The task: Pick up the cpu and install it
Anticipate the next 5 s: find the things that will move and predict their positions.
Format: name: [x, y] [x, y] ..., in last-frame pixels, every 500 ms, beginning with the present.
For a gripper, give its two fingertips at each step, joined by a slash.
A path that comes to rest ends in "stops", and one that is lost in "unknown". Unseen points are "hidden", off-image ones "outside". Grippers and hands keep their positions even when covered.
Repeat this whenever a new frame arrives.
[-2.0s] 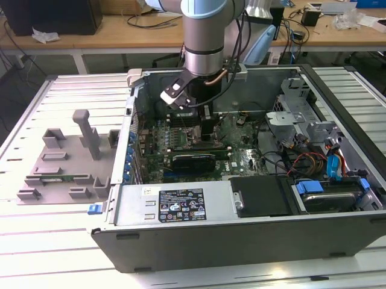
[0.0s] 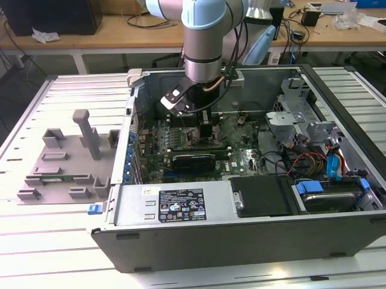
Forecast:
gripper: [204, 143]/[202, 132] [204, 143]/[202, 132] [204, 144]/[202, 132] [204, 144]/[202, 132] [204, 144]/[202, 133] [204, 144]/[202, 133] [204, 145]/[202, 131] [204, 144]/[202, 130] [204, 140]/[202, 127] [203, 135]/[203, 133] [203, 137]/[203, 136]

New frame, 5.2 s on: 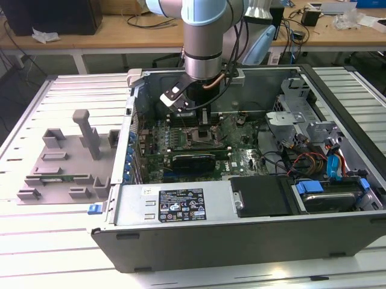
gripper: [203, 137]/[203, 136] [203, 134]/[203, 134] [204, 126]/[204, 126] [204, 122]/[204, 121] [204, 122]/[204, 121] [204, 122]/[204, 121] [204, 122]/[204, 121] [204, 122]/[204, 121] [204, 121]/[204, 120] [204, 119]/[204, 119] [204, 114]/[204, 114]

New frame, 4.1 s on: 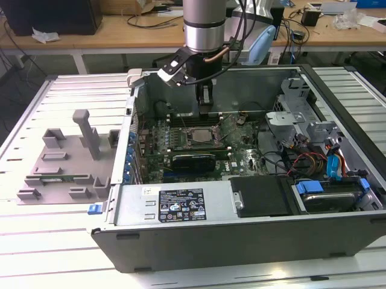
gripper: [204, 120]/[204, 120] [204, 118]/[204, 117] [204, 114]/[204, 114] [204, 114]/[204, 114] [209, 114]/[209, 114] [215, 114]/[215, 113] [221, 113]/[221, 113] [229, 113]/[229, 113] [237, 112]/[237, 112] [238, 113]/[238, 113] [242, 115]/[242, 115]

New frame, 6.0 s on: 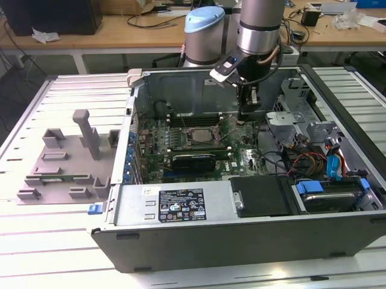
metal CPU socket retention plate: [226, 127] [226, 127] [226, 127] [225, 126] [224, 126] [224, 126] [223, 125] [221, 124] [215, 127] [204, 134] [202, 135]
gripper: [242, 122]/[242, 121] [242, 123]/[242, 123] [241, 123]/[241, 123] [240, 123]/[240, 123] [239, 123]/[239, 122] [237, 123]/[237, 122] [234, 123]/[234, 123] [230, 123]/[230, 123] [226, 123]/[226, 123] [220, 123]/[220, 123] [218, 123]/[218, 123]

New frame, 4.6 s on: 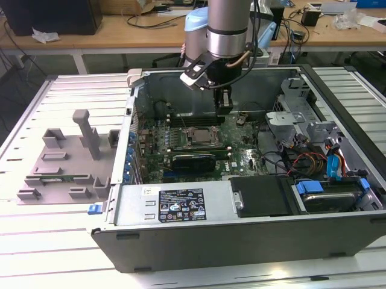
gripper: [220, 123]/[220, 123] [218, 123]/[218, 123] [214, 124]/[214, 124] [210, 127]/[210, 127] [206, 131]/[206, 131] stops

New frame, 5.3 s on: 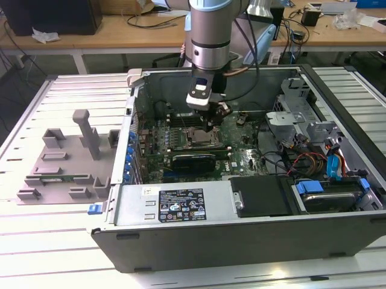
gripper: [208, 131]/[208, 131] [209, 131]/[209, 131] [209, 131]/[209, 131] [210, 131]/[209, 131] [210, 131]/[210, 131] [209, 132]/[209, 132] [205, 132]/[204, 132] [202, 133]/[202, 133] [201, 133]/[201, 133] [196, 134]/[195, 134] [194, 135]/[193, 135]

